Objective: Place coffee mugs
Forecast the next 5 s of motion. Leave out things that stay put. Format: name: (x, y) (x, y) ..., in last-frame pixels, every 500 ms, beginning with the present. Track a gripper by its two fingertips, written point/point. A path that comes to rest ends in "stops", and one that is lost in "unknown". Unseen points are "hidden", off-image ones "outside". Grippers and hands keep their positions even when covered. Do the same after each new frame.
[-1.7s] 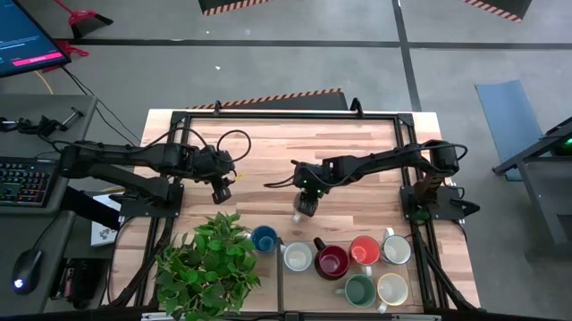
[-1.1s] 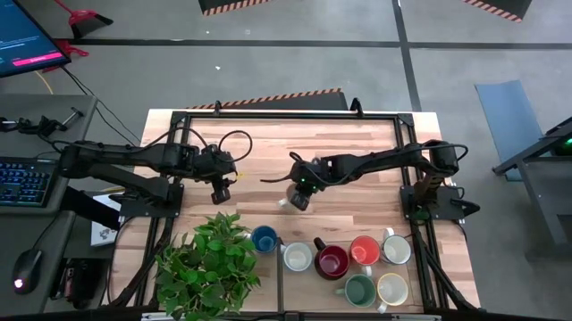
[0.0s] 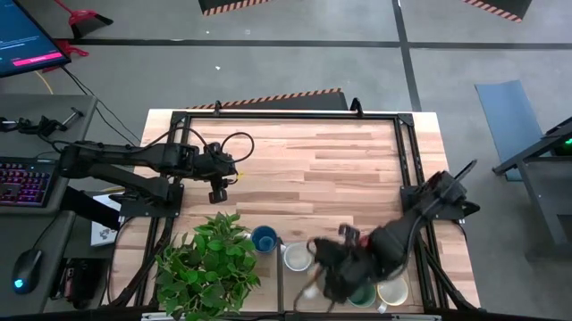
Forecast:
white mug with orange rim: (321, 278) (321, 299) (319, 300) hidden hidden hidden hidden hidden hidden hidden hidden
robot's right gripper: (324, 261)/(324, 261) (320, 284)/(320, 284) (316, 278)/(316, 278) (319, 286)/(319, 286) (319, 287)/(319, 287) (324, 285)/(324, 285) (327, 285)/(327, 284) (324, 282)/(324, 281) stops

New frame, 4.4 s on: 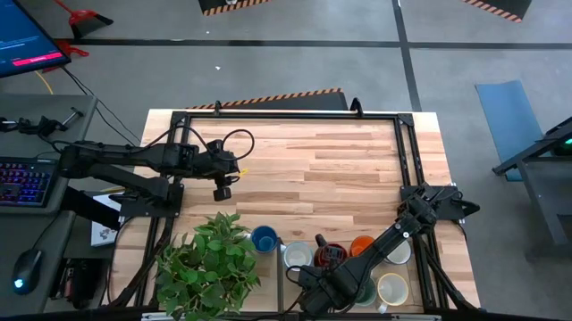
robot's left gripper: (236, 167)/(237, 176) (236, 167)/(237, 176) (236, 167)/(238, 176) (236, 167)/(238, 176) (240, 166)/(242, 175) (244, 165)/(246, 174) (245, 164)/(247, 173) (250, 161)/(253, 170) stops
robot's right gripper: (323, 283)/(323, 281) (322, 285)/(323, 279) (322, 281)/(324, 275) (323, 279)/(325, 272) (320, 239)/(323, 233) (336, 157)/(341, 152) (367, 118)/(372, 114) (348, 143)/(351, 139) (335, 163)/(335, 159) (335, 164)/(335, 160) (336, 152)/(337, 149)

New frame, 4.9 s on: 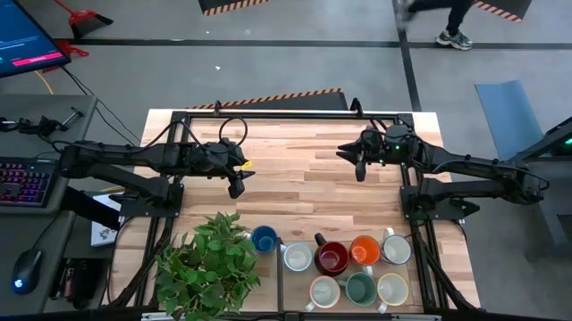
mug with blue interior: (263, 239) (263, 239) (263, 239) (263, 239) (263, 239) (263, 238) (262, 232) (261, 227) (262, 216) (273, 192) (282, 191)
robot's left gripper: (252, 164)/(255, 172) (256, 155)/(260, 164) (263, 173)/(264, 182) (266, 203)/(264, 213) (264, 220)/(261, 229) (263, 221)/(261, 230) (264, 223)/(263, 232) (267, 225)/(266, 227) (264, 207)/(264, 208) (275, 178)/(275, 178) (282, 177)/(282, 177)
robot's right gripper: (336, 153)/(337, 149) (336, 160)/(336, 156) (338, 164)/(339, 160) (340, 167)/(341, 163) stops

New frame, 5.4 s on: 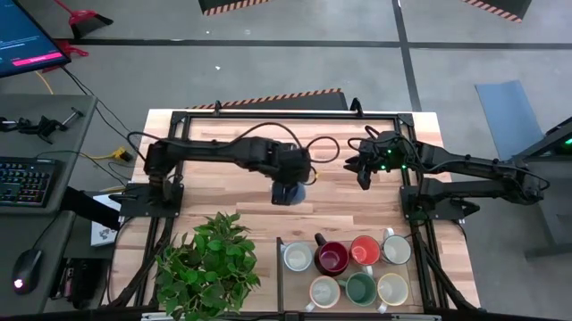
mug with blue interior: (291, 193) (293, 200) (294, 205) stops
robot's left gripper: (294, 179)/(294, 180) (295, 188)/(295, 189) (299, 197)/(299, 197) (302, 198)/(302, 198) (302, 198)/(302, 198) (301, 199)/(300, 200) (301, 198)/(300, 200) (302, 193)/(300, 199) (298, 174)/(296, 182) (257, 165)/(257, 172) (240, 177)/(242, 183)
robot's right gripper: (343, 166)/(345, 163) (343, 166)/(344, 162) (342, 165)/(344, 161) (342, 165)/(344, 161) (342, 165)/(344, 161) (342, 165)/(344, 161) (342, 165)/(344, 161) (342, 165)/(344, 162) (342, 165)/(344, 161) (339, 165)/(340, 161) (329, 191)/(328, 186)

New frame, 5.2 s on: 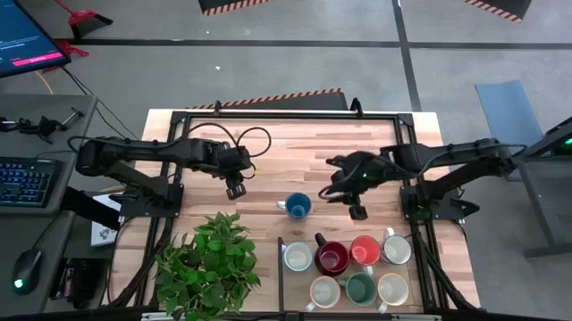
plain white mug: (297, 256) (297, 256) (297, 256) (297, 256) (297, 256) (297, 259) (297, 264) (297, 274) (296, 281) stops
robot's right gripper: (328, 200)/(327, 195) (309, 229)/(308, 223) (298, 228)/(298, 223) (298, 236)/(298, 235) (297, 234)/(297, 234) (297, 237)/(297, 237) (298, 248)/(298, 248) (299, 258)/(299, 258) (302, 267)/(302, 267) (295, 252)/(295, 252) (295, 259)/(295, 259)

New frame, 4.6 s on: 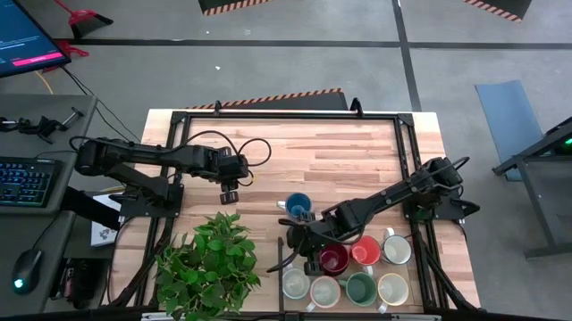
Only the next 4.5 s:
robot's left gripper: (236, 176)/(237, 182) (236, 176)/(237, 182) (236, 176)/(237, 182) (236, 176)/(237, 182) (236, 176)/(237, 182) (236, 176)/(237, 183) (236, 176)/(237, 183) (231, 176)/(231, 183) (214, 171)/(215, 178) (210, 168)/(212, 174)
robot's right gripper: (295, 252)/(295, 252) (294, 262)/(294, 262) (297, 271)/(297, 271) (300, 277)/(300, 277) (303, 281)/(303, 281) (302, 270)/(302, 270) (295, 219)/(295, 219) (293, 200)/(295, 192) (295, 194)/(298, 187) (296, 199)/(299, 191)

